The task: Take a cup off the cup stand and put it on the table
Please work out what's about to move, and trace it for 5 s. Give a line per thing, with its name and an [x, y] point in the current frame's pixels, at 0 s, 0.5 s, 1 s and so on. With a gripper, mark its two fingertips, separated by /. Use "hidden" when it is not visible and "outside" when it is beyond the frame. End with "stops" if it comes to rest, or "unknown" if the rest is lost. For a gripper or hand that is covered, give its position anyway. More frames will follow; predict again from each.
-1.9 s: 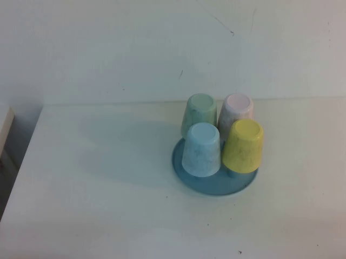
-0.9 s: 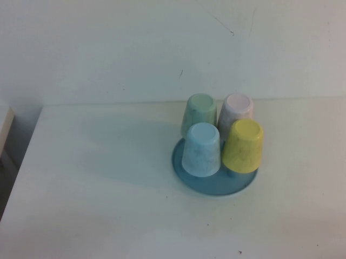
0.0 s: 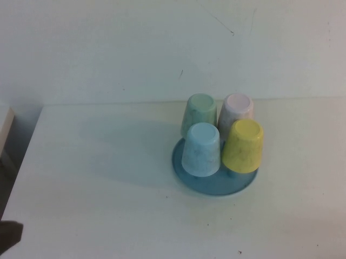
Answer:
light blue cup: [202, 150] [202, 150] [202, 150] [202, 150] [204, 151] [205, 149] [220, 75] [216, 164] [188, 156] [168, 132] [170, 124]
robot's left gripper: [19, 232]/[19, 232] [104, 171]/[104, 171] [158, 126]/[175, 139] [185, 122]/[217, 136] [190, 134]/[220, 149] [193, 144]/[218, 160] [204, 56]/[236, 72] [198, 156]/[233, 173] [186, 166]/[203, 144] [170, 153]/[174, 117] [171, 150]/[173, 113]
robot's right gripper: outside outside outside outside outside outside outside outside outside outside [333, 181]/[337, 179]

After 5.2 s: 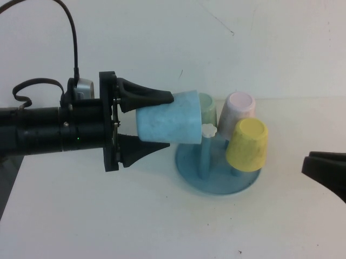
light blue cup: [170, 118] [170, 117] [170, 117] [169, 116] [168, 112] [168, 110] [202, 126] [304, 162] [342, 178] [337, 180] [332, 181]
robot's left gripper: [172, 139]/[174, 101] [172, 137]/[174, 100] [171, 136]/[174, 100] [171, 136]/[174, 101] [171, 132]/[174, 98] [169, 128]/[173, 97] [155, 124]/[159, 94] [116, 147]/[116, 146] [95, 145]/[96, 145] [79, 159]/[79, 159] [59, 150]/[60, 150]
robot's right gripper: [303, 164]/[307, 161] [271, 146]/[274, 130] [215, 128]/[217, 114] [173, 132]/[174, 118] [168, 121]/[168, 120] [168, 121]/[168, 120] [207, 130]/[207, 129] [343, 174]/[343, 173] outside [324, 194]/[337, 181] [329, 140]/[341, 127]

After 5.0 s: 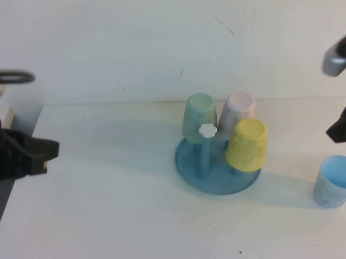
robot's left gripper: [59, 150]/[60, 150] [32, 207]/[32, 207] [55, 250]/[56, 250] [56, 251]/[56, 251] [56, 251]/[56, 251] [56, 251]/[56, 251] [57, 250]/[57, 250] [57, 250]/[57, 250] [56, 247]/[56, 247] [13, 246]/[14, 246] outside
robot's right gripper: [329, 140]/[341, 127] [325, 151]/[331, 140] [331, 142]/[331, 142] outside outside outside outside stops

